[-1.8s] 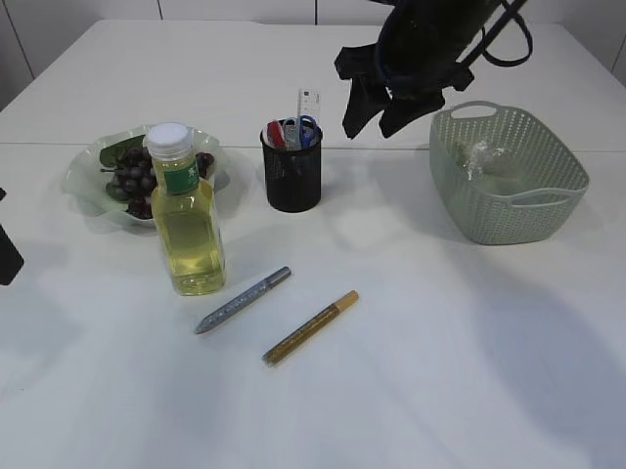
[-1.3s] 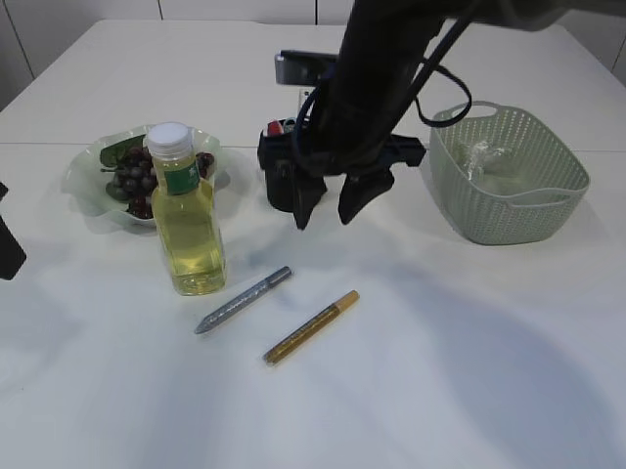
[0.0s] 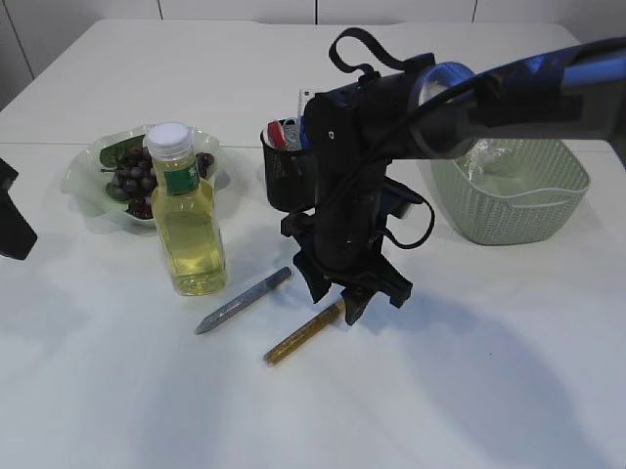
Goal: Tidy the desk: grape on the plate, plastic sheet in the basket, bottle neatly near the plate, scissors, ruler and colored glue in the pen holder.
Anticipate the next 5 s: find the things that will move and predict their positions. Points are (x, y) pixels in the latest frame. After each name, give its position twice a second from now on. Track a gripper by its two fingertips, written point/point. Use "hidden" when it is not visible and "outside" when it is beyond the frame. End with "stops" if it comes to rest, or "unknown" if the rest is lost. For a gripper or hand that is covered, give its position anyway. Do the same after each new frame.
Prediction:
gold glitter glue pen: (311, 328) (311, 328) (313, 331) (326, 317) (343, 196) (323, 103) (306, 74) (303, 91) (299, 129) (291, 159) (291, 159)
robot's left gripper: outside/(23, 249) (1, 244)/(26, 245) (2, 243)/(27, 244) (3, 242)/(28, 242) (6, 241)/(30, 241) (11, 238)/(36, 237) (9, 244)/(34, 243) (9, 244)/(34, 243) (9, 244)/(34, 243) (5, 252)/(29, 251) (3, 252)/(27, 252)
robot's right gripper: (321, 296)/(351, 316) (319, 303)/(348, 323) (325, 311)/(344, 324) (335, 309)/(348, 314) (347, 176)/(359, 181) (317, 73)/(327, 77) (303, 49)/(311, 49) (301, 63)/(310, 61) (293, 82)/(313, 75) (310, 55)/(337, 55) (337, 123)/(374, 130)

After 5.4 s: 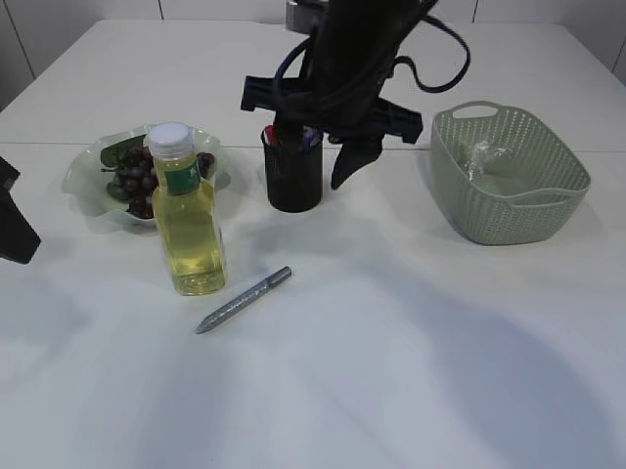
silver glitter glue pen: (244, 300) (244, 300) (244, 300) (244, 300) (244, 300) (244, 300) (244, 304) (246, 311) (270, 294) (316, 202) (322, 127)
robot's right gripper: (290, 172)/(334, 180) (271, 213)/(303, 237) (260, 231)/(285, 255) (263, 260)/(287, 283) (265, 267)/(289, 290) (269, 267)/(292, 290) (270, 271)/(291, 292) (275, 280)/(283, 287) (291, 266)/(299, 270) (347, 169)/(354, 172) (355, 84)/(362, 86)

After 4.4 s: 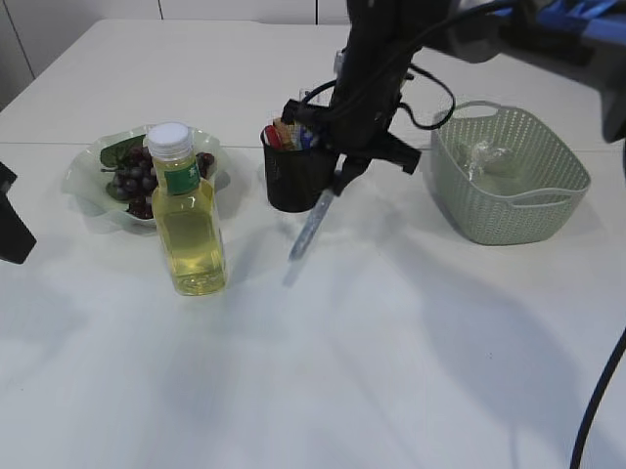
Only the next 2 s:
silver glitter glue pen: (315, 217) (321, 142) (327, 66) (304, 79) (299, 104)
robot's right gripper: (330, 188)/(337, 191) (364, 99)/(371, 101) (329, 21)/(336, 22) (302, 47)/(308, 47) (296, 62)/(301, 60)

